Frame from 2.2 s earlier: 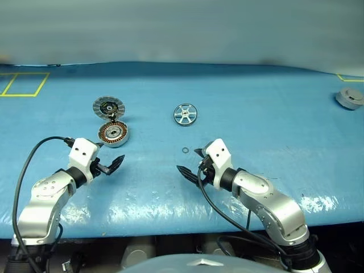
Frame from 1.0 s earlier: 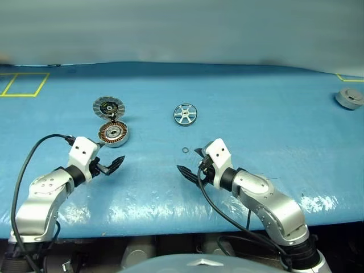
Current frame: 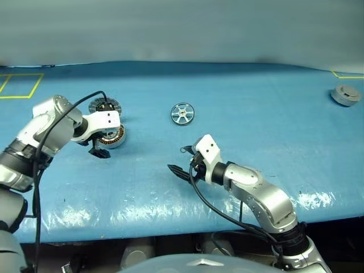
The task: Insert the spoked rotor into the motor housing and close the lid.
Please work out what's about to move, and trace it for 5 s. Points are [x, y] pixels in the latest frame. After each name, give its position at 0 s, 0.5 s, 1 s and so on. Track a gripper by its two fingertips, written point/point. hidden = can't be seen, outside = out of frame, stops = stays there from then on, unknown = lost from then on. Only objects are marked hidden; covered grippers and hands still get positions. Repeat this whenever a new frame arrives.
motor housing with copper coils: [113, 134] [113, 134] [112, 134] [118, 141] [129, 147] [142, 154] [148, 161] stops
round grey motor lid: [105, 109] [105, 109] [105, 109] [113, 115] [124, 121] [137, 127] [149, 132] [151, 133] stops
left gripper: [109, 130]/[110, 156] [113, 128]/[113, 153] [115, 126]/[115, 150] [121, 132]/[121, 155] [132, 138]/[132, 162] [145, 146]/[145, 170] [152, 150]/[151, 180] [158, 149]/[159, 183] [162, 146]/[171, 175] [152, 148]/[169, 169] [135, 155]/[156, 170]
right gripper: [182, 148]/[167, 165] [181, 148]/[166, 165] [184, 149]/[168, 166] [185, 149]/[169, 165] [185, 149]/[168, 165] [186, 150]/[169, 165] [187, 150]/[169, 165] [189, 150]/[172, 165] [197, 147]/[178, 159] [194, 146]/[178, 152] [185, 147]/[172, 150]

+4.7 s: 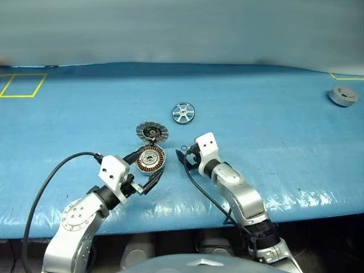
left gripper: [144, 150]/[164, 168] [128, 158]/[151, 171] [128, 165]/[150, 175] [129, 167]/[150, 178] stops
right gripper: [191, 146]/[176, 150] [182, 147]/[169, 150] [186, 153]/[180, 154] [174, 152]/[171, 157] [158, 154]/[155, 158] [153, 155]/[151, 159] [149, 156]/[147, 160] stops

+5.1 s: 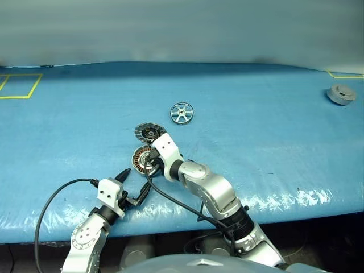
spoked silver rotor: [183, 113] [183, 113] [183, 113] [183, 113] [183, 113] [183, 113] [183, 113] [183, 113] [201, 123] [213, 144] [179, 156]
right gripper: [148, 157]/[146, 160] [151, 155]/[148, 158] [198, 125]/[196, 129] [179, 113]/[175, 117] [179, 111]/[173, 115] [180, 112]/[174, 116] [181, 112]/[176, 116] [181, 112]/[177, 116] [200, 121]/[196, 125] [215, 140]/[210, 147] [183, 151]/[177, 160]

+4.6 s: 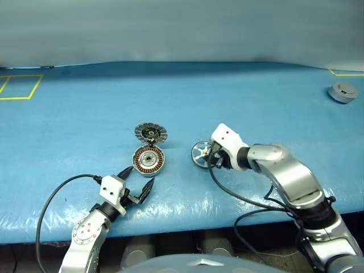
spoked silver rotor: [205, 155] [172, 157] [147, 158] [149, 157] [149, 158] [149, 159] stops
right gripper: [209, 150]/[204, 158] [176, 151]/[170, 160] [150, 152]/[144, 162] [152, 150]/[147, 162] [153, 151]/[148, 162] [153, 151]/[147, 164] [154, 150]/[146, 165] [151, 151]/[148, 155] [150, 154]/[147, 156] [146, 153]/[144, 156] [146, 155]/[144, 158]

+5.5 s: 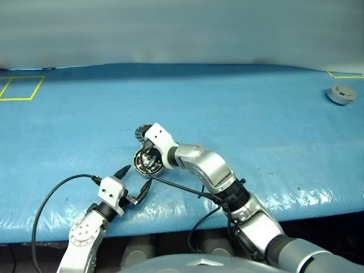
round grey motor lid: [151, 134] [151, 134] [151, 137] [149, 151] [148, 158] [148, 158] [148, 159] [150, 159] stops
right gripper: [148, 154]/[146, 156] [162, 136]/[160, 138] [171, 123]/[169, 125] [153, 148]/[151, 150] [151, 167]/[149, 170] [143, 157]/[140, 159] [139, 159]/[137, 161] [142, 161]/[140, 163] [143, 162]/[141, 165] stops

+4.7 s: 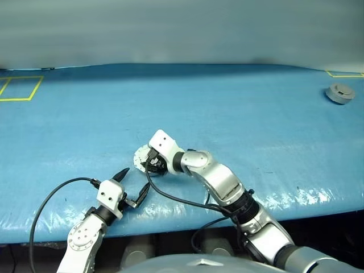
motor housing with copper coils: [150, 160] [152, 160] [153, 160] stops
round grey motor lid: [150, 159] [152, 159] [153, 158] stops
left gripper: [129, 167]/[151, 180] [129, 168]/[151, 180] [130, 168]/[151, 180] [130, 167]/[151, 180] [127, 156]/[139, 163] [123, 141]/[125, 142] [138, 149]/[139, 150] [138, 150]/[140, 152] [140, 152]/[142, 154] [144, 153]/[145, 155] [144, 152]/[145, 153]
right gripper: [143, 162]/[140, 164] [146, 162]/[144, 165] [147, 163]/[145, 165] [147, 161]/[145, 164] [148, 161]/[145, 163] [148, 162]/[146, 164] [147, 162]/[144, 164] [146, 162]/[144, 164] [147, 162]/[145, 164] [166, 151]/[158, 168] [174, 151]/[160, 161]

